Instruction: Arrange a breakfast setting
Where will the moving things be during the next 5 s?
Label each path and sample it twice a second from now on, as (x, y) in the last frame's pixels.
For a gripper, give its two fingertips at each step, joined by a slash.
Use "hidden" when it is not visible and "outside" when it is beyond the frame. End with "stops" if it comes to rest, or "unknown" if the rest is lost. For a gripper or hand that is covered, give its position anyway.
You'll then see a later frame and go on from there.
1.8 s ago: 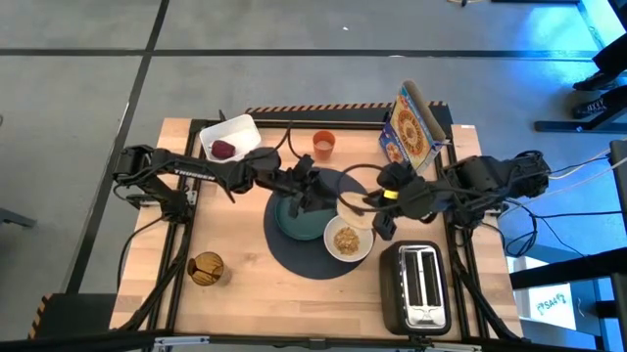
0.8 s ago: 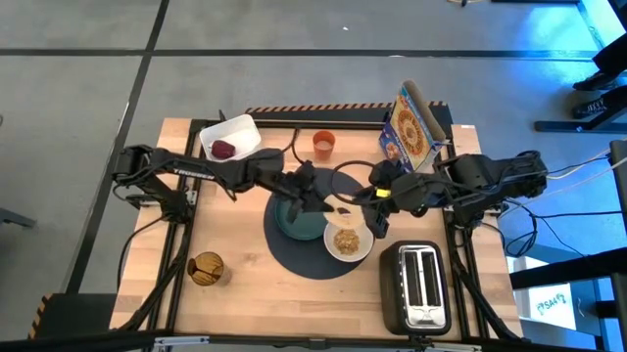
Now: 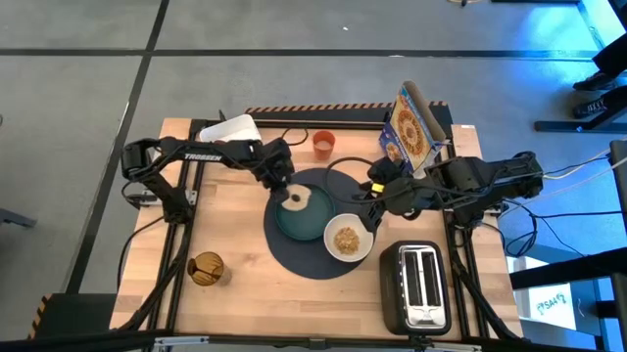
red apple: hidden hidden (222, 150) (222, 150) (222, 150) (222, 150) (221, 152) (239, 139) (258, 127) (274, 123) (285, 129)
robot's left gripper: (287, 194)/(288, 195) (278, 188)/(281, 196) (246, 138)/(252, 147) (228, 135)/(231, 148) (224, 133)/(224, 151) (226, 141)/(224, 158) (226, 147)/(226, 163) (219, 124)/(224, 139) (253, 108)/(263, 112) (282, 121)/(281, 118) (290, 130)/(291, 123)
robot's right gripper: (352, 196)/(359, 188) (349, 181)/(356, 174) (346, 161)/(354, 156) (338, 157)/(346, 151) (338, 142)/(345, 135) (340, 138)/(347, 131) (342, 138)/(348, 131) (340, 137)/(347, 130) (315, 141)/(321, 134) (296, 152)/(301, 128) (301, 152)/(303, 121)

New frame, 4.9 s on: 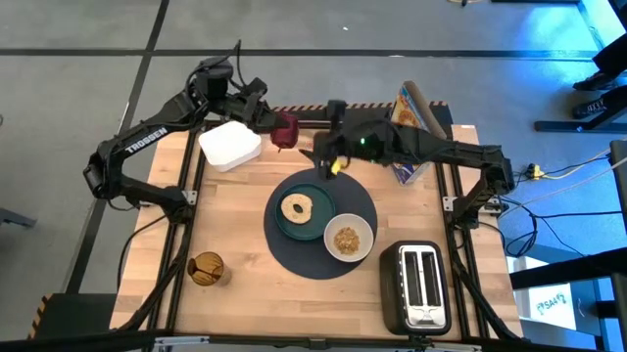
red apple: (284, 130) (288, 126) (293, 127) (298, 130) (301, 125) (306, 125) (322, 121) (319, 125) (315, 129) (315, 134) (308, 154)
robot's left gripper: (289, 130)/(290, 124) (291, 127)/(293, 117) (297, 128)/(299, 112) (302, 136)/(305, 121) (307, 126)/(309, 109) (300, 76)/(295, 69) (300, 93)/(292, 112) (315, 116)/(313, 132) (318, 122)/(317, 129) (317, 133)/(317, 134) (314, 149)/(314, 150)
robot's right gripper: (300, 149)/(305, 118) (301, 139)/(302, 111) (299, 149)/(295, 123) (298, 140)/(295, 120) (298, 138)/(296, 121) (304, 133)/(304, 114) (314, 135)/(322, 114) (312, 136)/(320, 116) (308, 138)/(317, 119) (306, 143)/(315, 120) (316, 145)/(329, 121)

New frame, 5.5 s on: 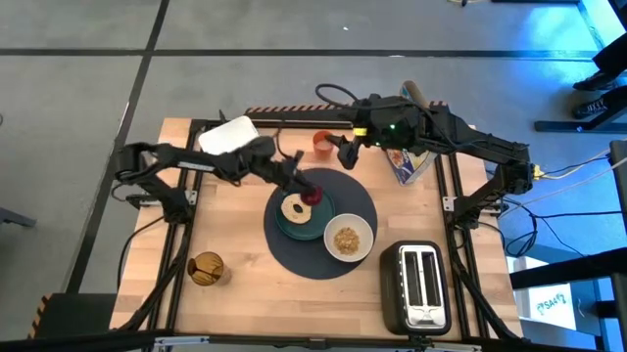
red apple: (311, 194) (318, 207) stops
orange cup: (323, 145) (323, 145) (323, 145) (323, 145) (323, 145) (323, 145) (324, 144) (324, 146) (328, 160) (335, 182) (329, 176)
robot's left gripper: (316, 193)/(316, 193) (324, 207)/(324, 208) (326, 201)/(326, 204) (325, 187)/(324, 197) (311, 155)/(314, 165) (321, 119)/(326, 128) (321, 127)/(324, 134) (322, 137)/(323, 139) (334, 151)/(334, 152) (340, 178)/(340, 178) (332, 162)/(332, 163)
robot's right gripper: (326, 135)/(338, 116) (326, 145)/(338, 128) (329, 153)/(340, 135) (331, 156)/(345, 139) (338, 173)/(354, 159) (342, 160)/(359, 147) (357, 151)/(375, 138) (366, 143)/(384, 131) (365, 143)/(384, 132) (364, 142)/(382, 132) (359, 141)/(378, 131)

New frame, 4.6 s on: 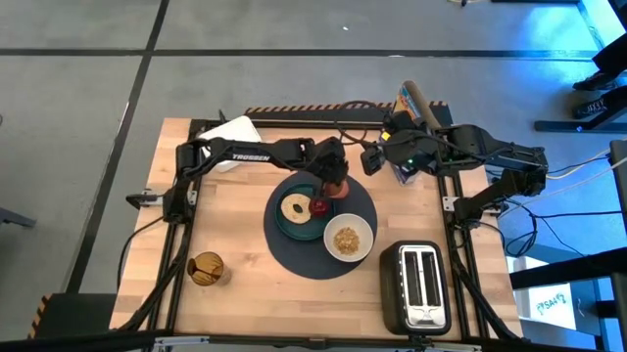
orange cup: (336, 186) (327, 174) stops
black spoon: (203, 271) (203, 271) (203, 271) (203, 271) (203, 271) (203, 271) (203, 271) (203, 271) (202, 270) (203, 273) (221, 271)
wooden utensil holder: (210, 270) (210, 270) (210, 270) (210, 270) (210, 270) (210, 270) (210, 270) (210, 270) (208, 272) (209, 279) (220, 291)
robot's left gripper: (340, 175)/(339, 175) (330, 165)/(330, 166) (329, 164)/(328, 167) (329, 155)/(330, 162) (314, 146)/(316, 153) (252, 177)/(256, 183) (198, 236)/(204, 241) (188, 256)/(196, 261) (186, 260)/(191, 264) (189, 262)/(189, 262) (190, 264)/(190, 264)
robot's right gripper: (362, 141)/(380, 131) (359, 141)/(377, 131) (358, 144)/(376, 133) (358, 146)/(376, 135) (359, 143)/(378, 133) (355, 147)/(372, 136) (344, 152)/(357, 136) (347, 164)/(358, 147) (340, 180)/(349, 164) (334, 179)/(344, 162) (330, 176)/(339, 160)

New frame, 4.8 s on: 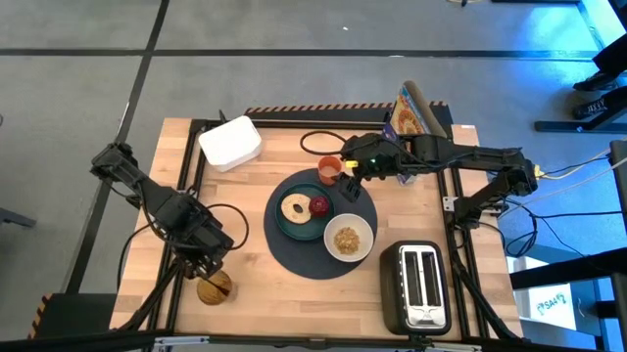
black spoon: (210, 281) (237, 258) (268, 238) (300, 233) (309, 225) (303, 195) (296, 164) (296, 162) (286, 163) (275, 176) (267, 189)
wooden utensil holder: (215, 287) (228, 297) (239, 305) stops
robot's left gripper: (190, 264)/(190, 264) (199, 257)/(200, 257) (243, 216)/(243, 216) (281, 206)/(281, 206) (287, 201)/(287, 201) (265, 159)/(268, 166) (292, 152)/(294, 160) (298, 156)/(298, 157) (289, 158)/(289, 159) (276, 170)/(276, 170) (272, 193)/(272, 193)
robot's right gripper: (332, 177)/(341, 161) (317, 179)/(324, 162) (300, 209)/(299, 194) (294, 211)/(295, 196) (291, 208)/(291, 203) (294, 168)/(294, 168) (292, 133)/(292, 133) (291, 135)/(291, 135) (289, 139)/(292, 131) (291, 144)/(295, 134) (318, 142)/(322, 131)

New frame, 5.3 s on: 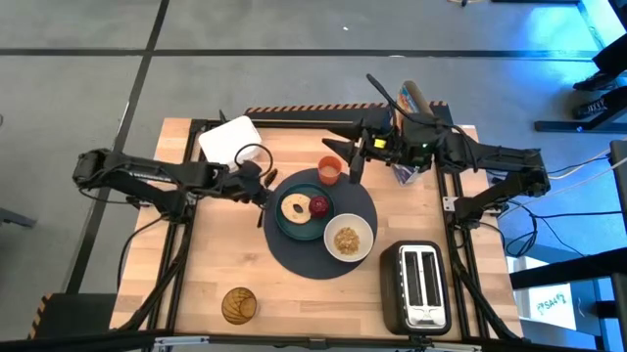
black spoon: (265, 197) (266, 199) (270, 203) (269, 210) (261, 214) (258, 214) stops
robot's left gripper: (269, 194)/(269, 194) (269, 196)/(269, 196) (272, 201)/(273, 201) (274, 204)/(274, 204) (270, 209)/(273, 209) (273, 196)/(276, 196) (250, 207)/(255, 206) (254, 209)/(259, 208) (256, 209)/(261, 209) (252, 212)/(253, 212) (256, 206)/(256, 206)
robot's right gripper: (323, 139)/(328, 128) (324, 138)/(329, 127) (326, 141)/(331, 131) (326, 141)/(331, 132) (326, 144)/(332, 134) (327, 144)/(332, 135) (327, 143)/(332, 135) (328, 146)/(334, 137) (330, 149)/(336, 140) stops

